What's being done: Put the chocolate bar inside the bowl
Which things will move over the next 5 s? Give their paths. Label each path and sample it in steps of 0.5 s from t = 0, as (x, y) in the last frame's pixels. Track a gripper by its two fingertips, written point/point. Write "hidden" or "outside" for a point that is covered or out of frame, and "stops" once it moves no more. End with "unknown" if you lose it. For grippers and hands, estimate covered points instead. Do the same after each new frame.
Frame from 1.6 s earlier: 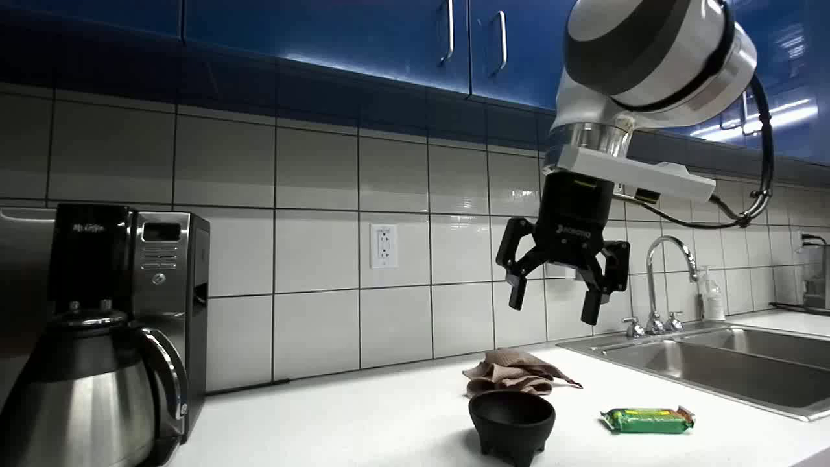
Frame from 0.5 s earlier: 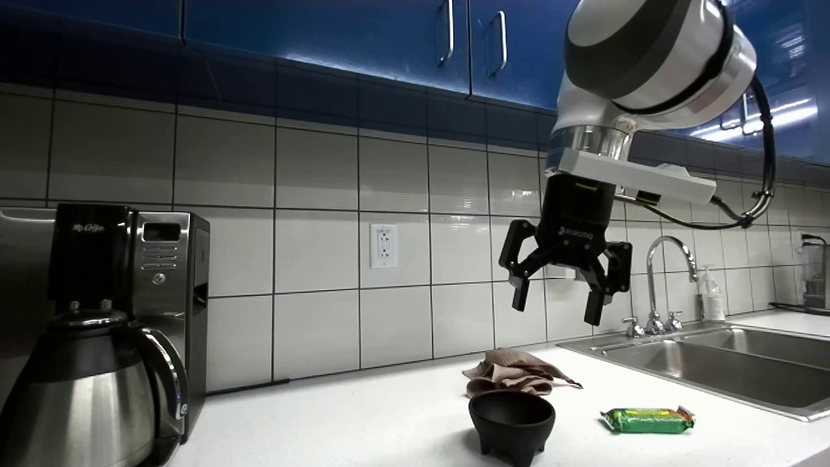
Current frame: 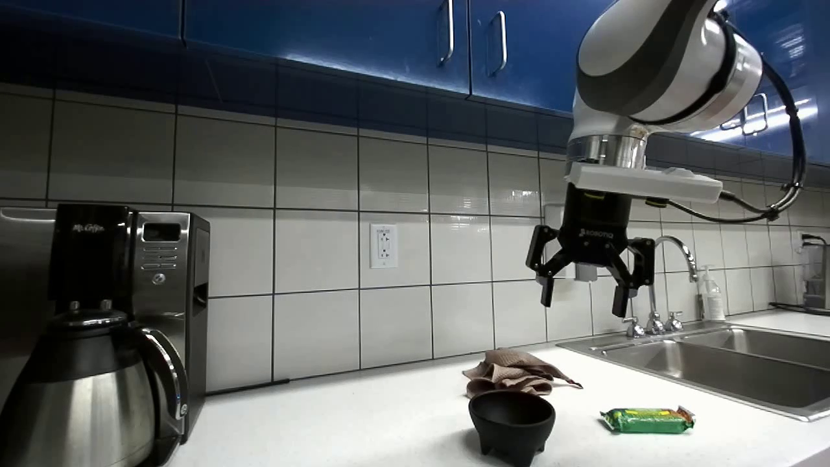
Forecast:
gripper: (613, 314)/(548, 306) (637, 313)/(569, 303) (654, 320)/(584, 309) (665, 338)/(596, 329) (664, 349)/(600, 337) (662, 365)/(602, 350) (670, 380)/(612, 363) (673, 391)/(618, 374) (674, 410)/(621, 390) (673, 424)/(620, 403) (666, 425)/(613, 404)

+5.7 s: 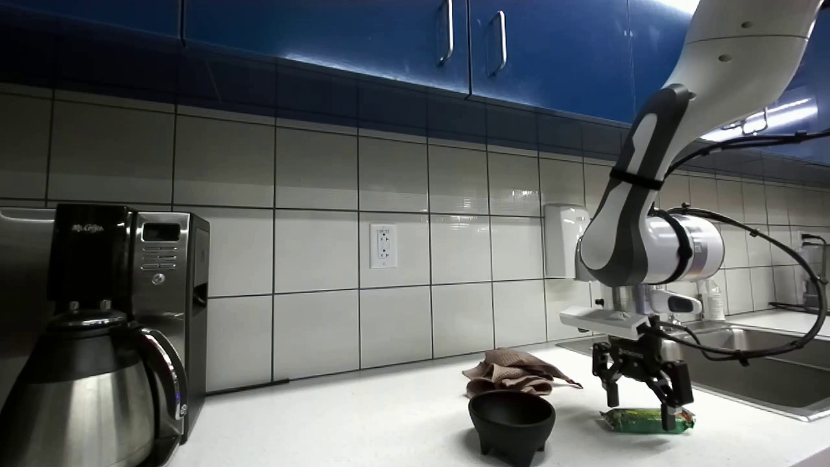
green wrapped chocolate bar: (647, 420) (647, 420) (643, 420) (625, 390) (606, 363) (583, 348) (564, 346) (549, 348) (537, 357) (528, 368) (519, 380)
gripper: (668, 427)/(614, 407) (670, 432)/(617, 411) (654, 432)/(625, 420) (642, 419)/(619, 409) (616, 371)/(593, 362) (596, 355)/(572, 346) (576, 356)/(552, 348) (561, 359)/(536, 351) (551, 362)/(525, 355) (541, 371)/(516, 364) (534, 387)/(509, 381)

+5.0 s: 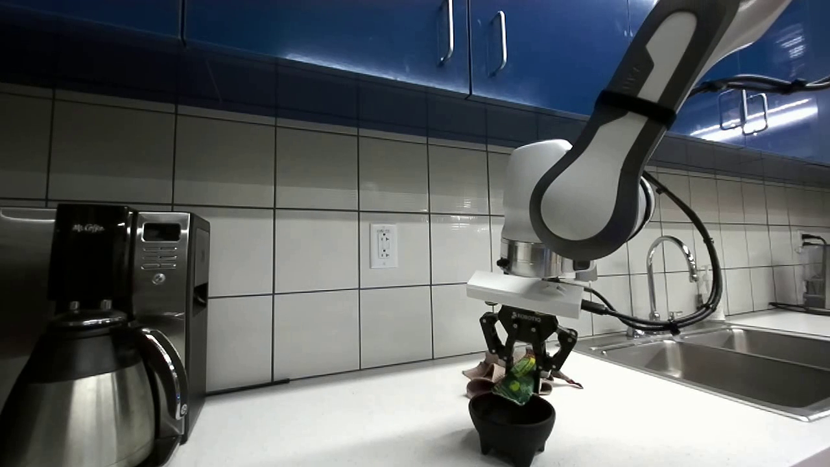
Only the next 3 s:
green wrapped chocolate bar: (519, 380) (514, 383) (523, 400) stops
gripper: (534, 387)/(509, 381) (530, 388)/(503, 381) (543, 386)/(487, 372) (532, 389)/(474, 371) (554, 353)/(492, 339) (598, 328)/(533, 322) (666, 322)/(601, 322)

